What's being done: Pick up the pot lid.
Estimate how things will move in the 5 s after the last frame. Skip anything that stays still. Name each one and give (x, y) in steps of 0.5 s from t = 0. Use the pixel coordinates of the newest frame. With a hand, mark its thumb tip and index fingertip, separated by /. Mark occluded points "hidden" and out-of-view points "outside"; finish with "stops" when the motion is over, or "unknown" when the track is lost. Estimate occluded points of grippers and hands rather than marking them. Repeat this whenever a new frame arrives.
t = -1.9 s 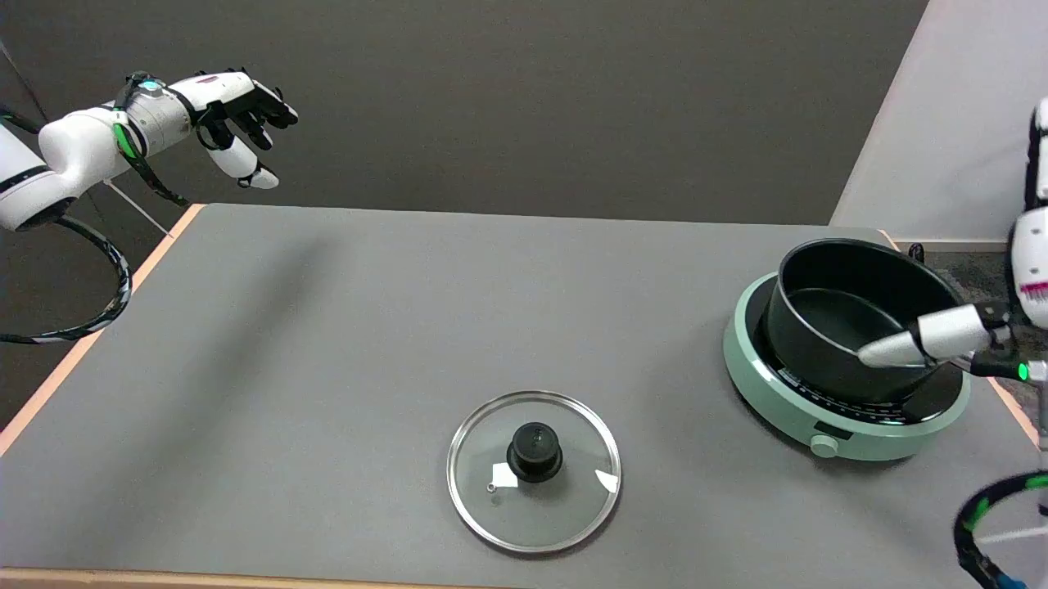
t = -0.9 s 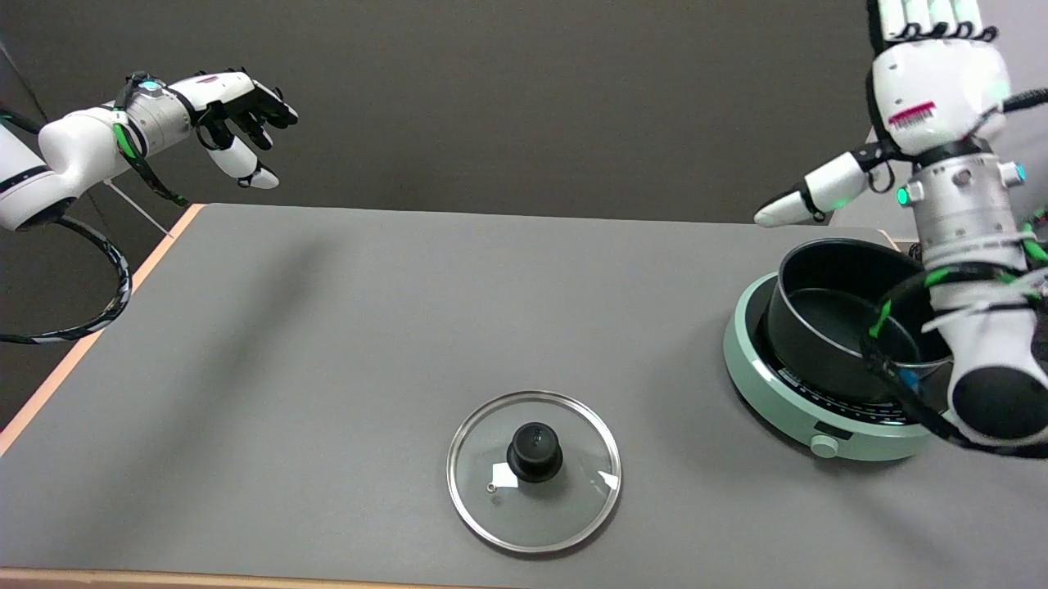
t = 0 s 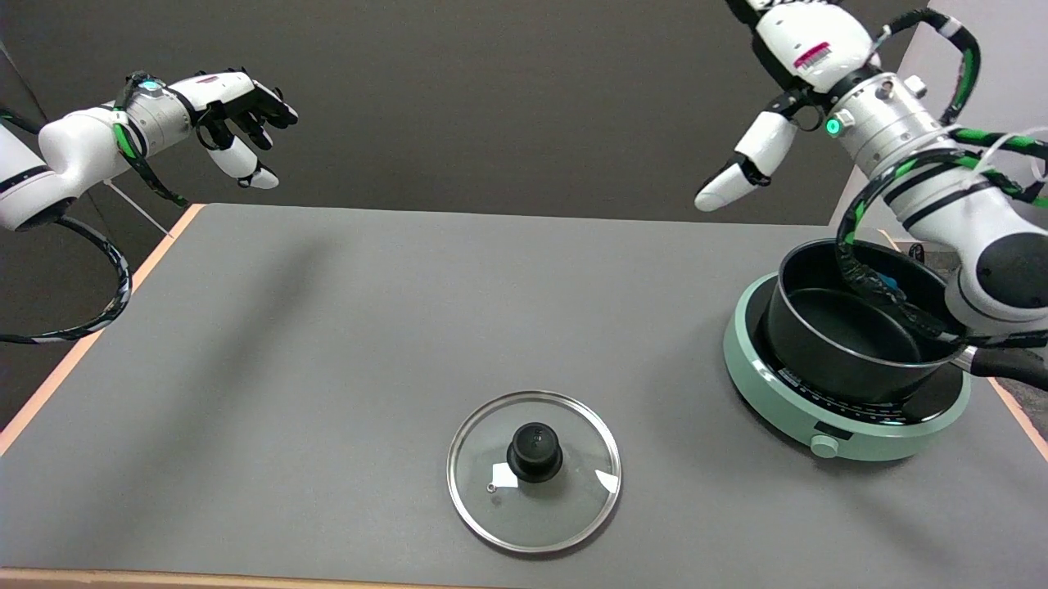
right robot hand: (699, 205)/(681, 0) (634, 124)/(630, 26) (601, 134)/(593, 52) (573, 134)/(561, 58) (546, 134)/(530, 64) (526, 143)/(499, 73) (518, 155)/(485, 84) (515, 157)/(476, 88) (511, 154)/(473, 90) (535, 136)/(498, 69) (588, 105)/(571, 49)

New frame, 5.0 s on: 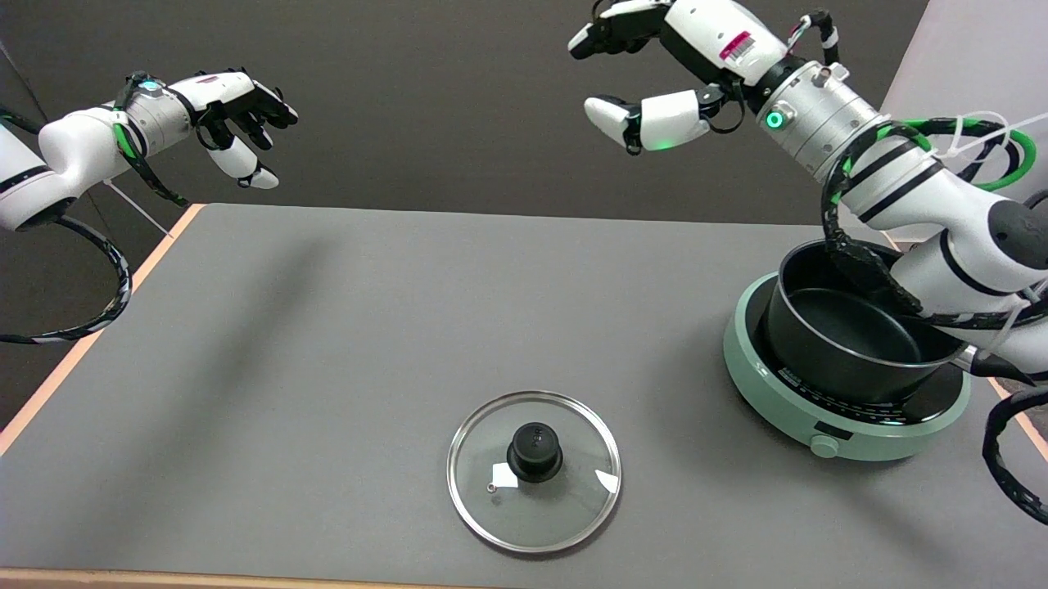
right robot hand: (588, 105)/(571, 49) (587, 106)/(573, 51) (587, 107)/(575, 52) (586, 108)/(576, 54) (573, 149)/(554, 90) (556, 210)/(528, 142) (539, 274)/(505, 201) (524, 330)/(487, 257) (509, 386)/(469, 313) (501, 435)/(460, 362) (495, 481)/(454, 411)

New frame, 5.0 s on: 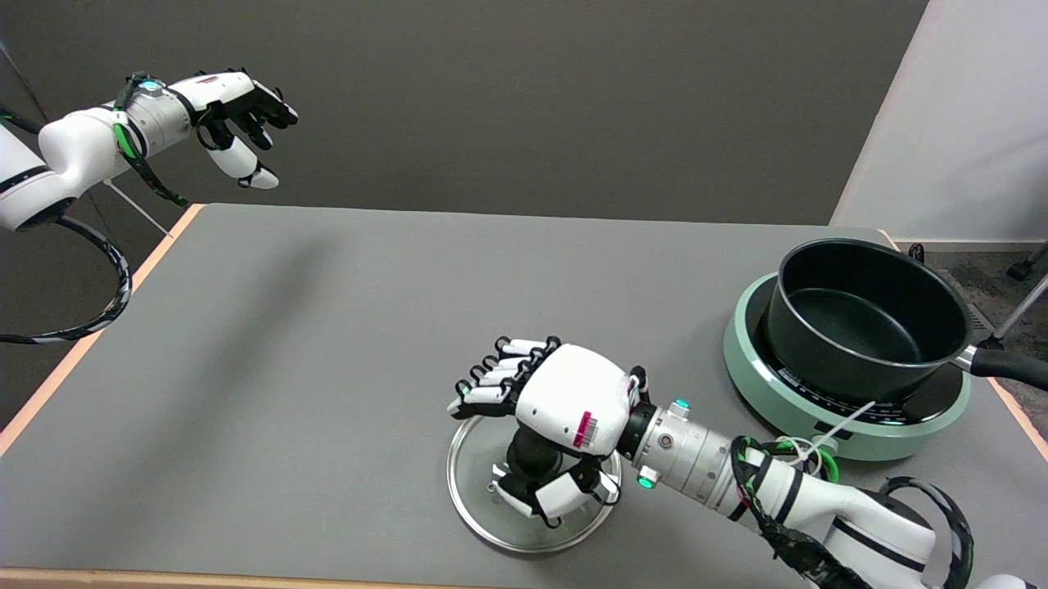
right robot hand: (495, 481)/(454, 411) (520, 476)/(476, 414) (534, 476)/(489, 419) (541, 478)/(495, 423) (541, 478)/(497, 426) (536, 476)/(494, 428) (531, 474)/(492, 430) (531, 471)/(497, 430) (535, 468)/(505, 430) (538, 462)/(510, 429) (539, 459)/(511, 426)

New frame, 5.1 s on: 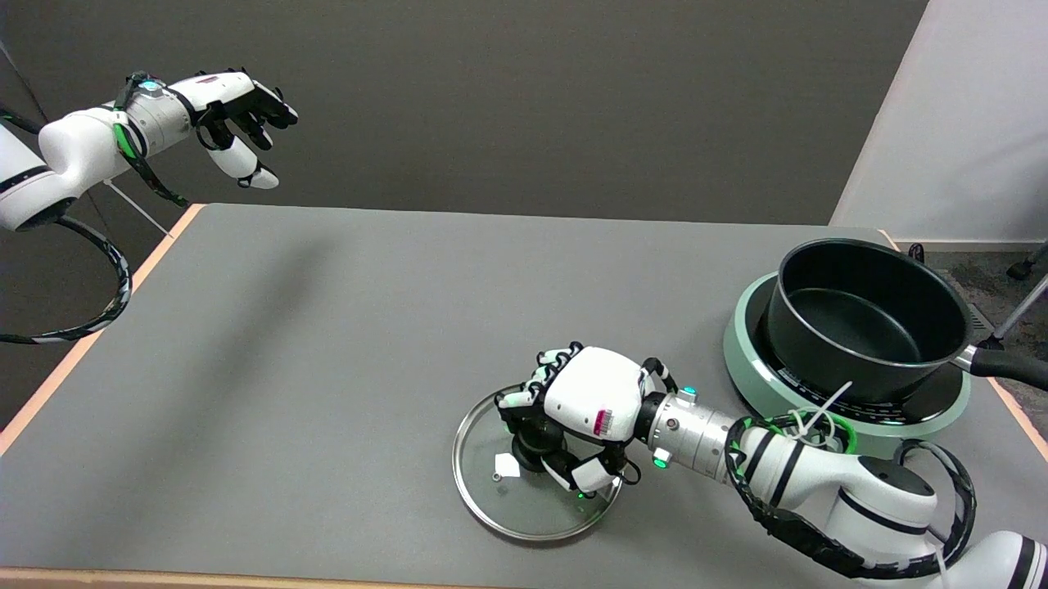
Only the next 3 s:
glass pot lid with black knob: (537, 460) (535, 453) (536, 421) (539, 382) (549, 315) (559, 247) (567, 193)
right robot hand: (539, 458)/(511, 425) (542, 452)/(513, 419) (553, 426)/(518, 393) (564, 393)/(525, 359) (576, 328)/(540, 291) (588, 263)/(555, 222) (598, 211)/(567, 167)

